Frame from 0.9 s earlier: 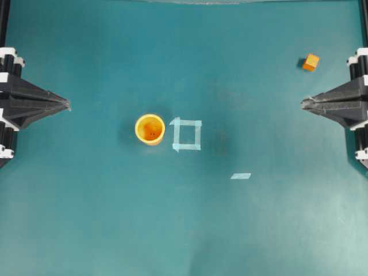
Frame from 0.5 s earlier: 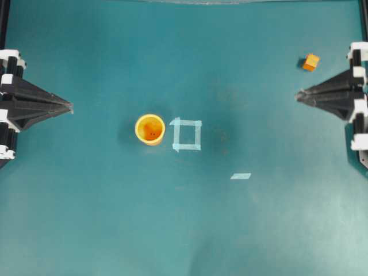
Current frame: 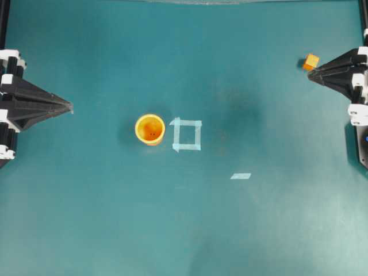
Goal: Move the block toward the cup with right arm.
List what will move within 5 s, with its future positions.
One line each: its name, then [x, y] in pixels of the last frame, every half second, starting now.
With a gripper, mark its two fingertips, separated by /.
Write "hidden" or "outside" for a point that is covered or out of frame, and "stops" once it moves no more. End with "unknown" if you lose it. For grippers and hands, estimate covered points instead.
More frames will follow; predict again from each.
orange block: [311, 63] [311, 63] [311, 63] [311, 63] [311, 63] [311, 63] [311, 63] [311, 63] [293, 57] [264, 49] [222, 60]
robot's right gripper: [310, 81]/[313, 70] [312, 75]/[316, 65] [304, 87]/[321, 58] [303, 80]/[325, 53] [290, 67]/[312, 40] [290, 56]/[323, 48] [299, 59]/[331, 65] [294, 62]/[325, 70] [299, 62]/[321, 70] [265, 50]/[287, 46] [218, 67]/[235, 50]

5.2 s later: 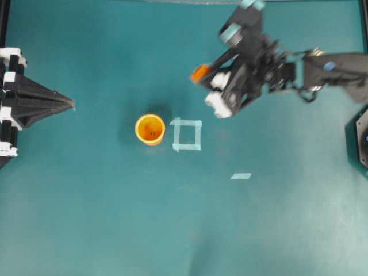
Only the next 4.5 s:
orange block: [201, 74] [147, 108] [142, 108] stops
robot's right gripper: [196, 87]/[211, 67] [145, 125]/[154, 97] [140, 124]/[149, 97] stops

